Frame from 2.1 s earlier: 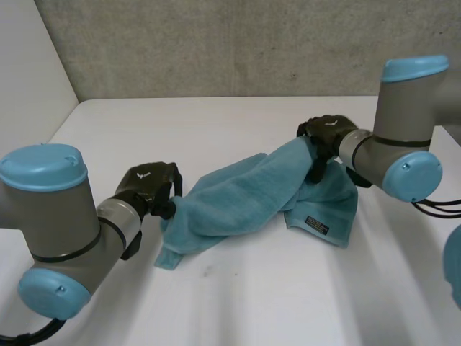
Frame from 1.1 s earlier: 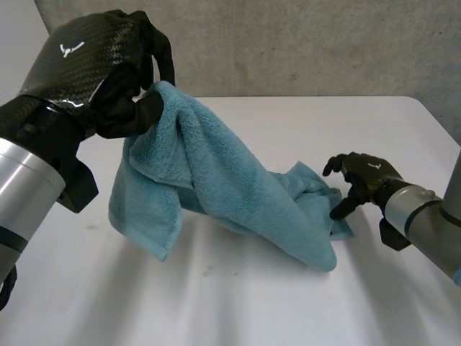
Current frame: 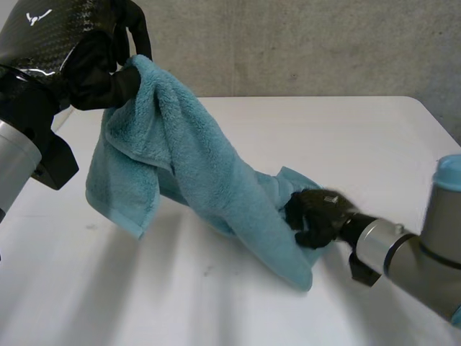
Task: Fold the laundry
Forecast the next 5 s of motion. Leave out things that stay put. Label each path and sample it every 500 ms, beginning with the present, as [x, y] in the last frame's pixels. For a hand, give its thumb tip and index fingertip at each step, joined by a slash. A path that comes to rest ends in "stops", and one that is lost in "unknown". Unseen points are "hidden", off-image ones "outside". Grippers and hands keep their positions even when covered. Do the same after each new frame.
teal towel: [200, 167] [263, 144] [241, 172] [218, 201] [200, 223] [197, 220] [196, 214] [206, 206] [237, 192] [241, 115] [236, 186]
left robot hand: [135, 76]/[145, 60] [111, 60]/[124, 42] [102, 96]/[112, 80] [92, 132]/[99, 118] [85, 161]/[89, 149] [85, 161]/[89, 149] [85, 160]/[89, 148] [98, 167]/[103, 154] [142, 173]/[151, 158] [126, 113]/[133, 98] [144, 201]/[155, 159]
right robot hand: [299, 239]/[291, 223] [390, 91]/[382, 82] [333, 172]/[316, 154] [275, 253]/[250, 225] [228, 312]/[198, 277] [227, 290]/[204, 256] [240, 264]/[224, 236] [302, 200]/[287, 178] [366, 169]/[352, 153] [360, 121]/[347, 102] [341, 208]/[326, 188]

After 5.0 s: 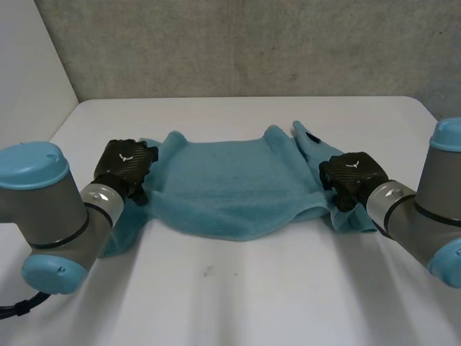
left robot hand: [144, 201]/[155, 159] [111, 244]/[119, 212] [127, 246]/[133, 207] [117, 231]/[122, 207] [99, 216]/[104, 198] [96, 220]/[103, 202] [95, 225]/[103, 208] [90, 224]/[98, 206] [91, 226]/[99, 204] [92, 237]/[101, 207] [75, 225]/[84, 196]
right robot hand: [341, 208]/[326, 188] [341, 215]/[329, 195] [341, 222]/[327, 203] [341, 224]/[326, 205] [343, 218]/[329, 200] [349, 218]/[337, 186] [360, 225]/[349, 189] [373, 233]/[362, 206] [375, 217]/[367, 197] [387, 197]/[383, 183] [400, 193]/[395, 179]

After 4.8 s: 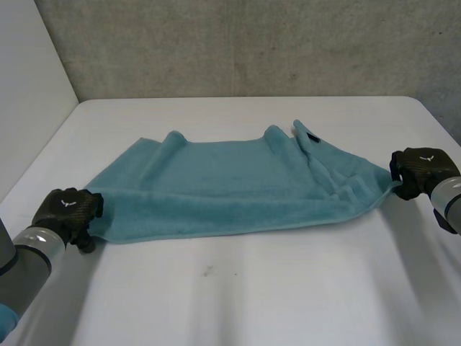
teal towel: [234, 185] [236, 166] [240, 156] [248, 173] [246, 174] [243, 174] [252, 216] [252, 201] [252, 201] [252, 201] [333, 211]
left robot hand: [89, 248]/[99, 215] [55, 191]/[61, 167] [37, 146]/[42, 129] [76, 152]/[84, 137] [74, 181]/[81, 164] [72, 209]/[78, 192] [73, 202]/[84, 183] [110, 170]/[122, 136] [116, 183]/[126, 135] [121, 197]/[130, 134] [118, 195]/[128, 133]
right robot hand: [400, 193]/[395, 179] outside outside [448, 134]/[434, 118] [435, 172]/[421, 156] [422, 210]/[408, 193] [444, 211]/[420, 190] [386, 174]/[373, 146] [403, 200]/[392, 174] [420, 227]/[410, 203] outside

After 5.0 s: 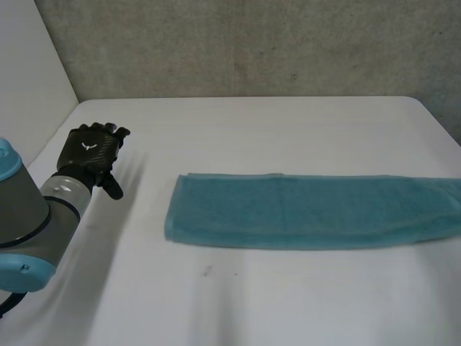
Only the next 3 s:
teal towel: [333, 211] [263, 213] [250, 213] [237, 214] [230, 215] stops
left robot hand: [118, 195]/[128, 133] [117, 195]/[126, 132] [121, 193]/[131, 127] [125, 191]/[137, 121] [129, 182]/[140, 110] [173, 222]/[176, 159] [200, 247]/[197, 189]
right robot hand: outside [213, 211]/[187, 184] [202, 228]/[177, 199] [191, 244]/[166, 214] [201, 234]/[171, 187] [237, 237]/[218, 189] [259, 239]/[247, 190]

